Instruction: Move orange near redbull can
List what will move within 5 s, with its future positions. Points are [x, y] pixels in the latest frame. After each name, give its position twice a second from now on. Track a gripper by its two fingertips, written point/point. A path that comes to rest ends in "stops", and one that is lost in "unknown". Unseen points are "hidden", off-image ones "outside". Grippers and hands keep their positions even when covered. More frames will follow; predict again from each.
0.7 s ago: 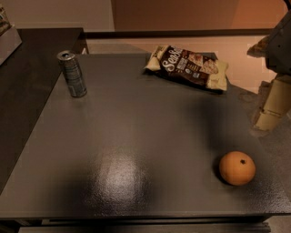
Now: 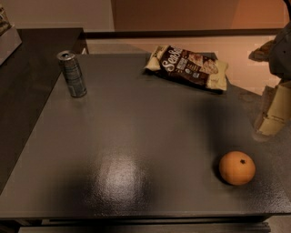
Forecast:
orange: [237, 168] [237, 168] [237, 168] [237, 168] [237, 168] [237, 170] [231, 158] [212, 125] [187, 103] [159, 91] [135, 93]
robot gripper with beige fingers: [249, 57]/[255, 138] [249, 79]/[261, 162] [246, 100]/[262, 188] [237, 117]/[259, 206] [230, 137]/[246, 204] [225, 153]/[234, 192] [221, 143]/[226, 177] [206, 111]/[205, 142] [183, 93]/[179, 118] [155, 84]/[149, 105] [132, 85]/[125, 105]

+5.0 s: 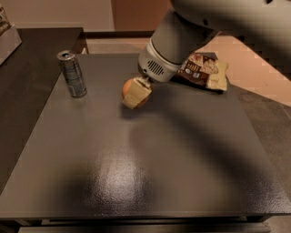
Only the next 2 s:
orange: [135, 93] [116, 93] [104, 93] [96, 93] [88, 94]
robot gripper with beige fingers: [132, 85]/[125, 105] [114, 85]/[106, 105] [103, 85]/[94, 104] [96, 85]/[86, 104] [89, 85]/[78, 103]

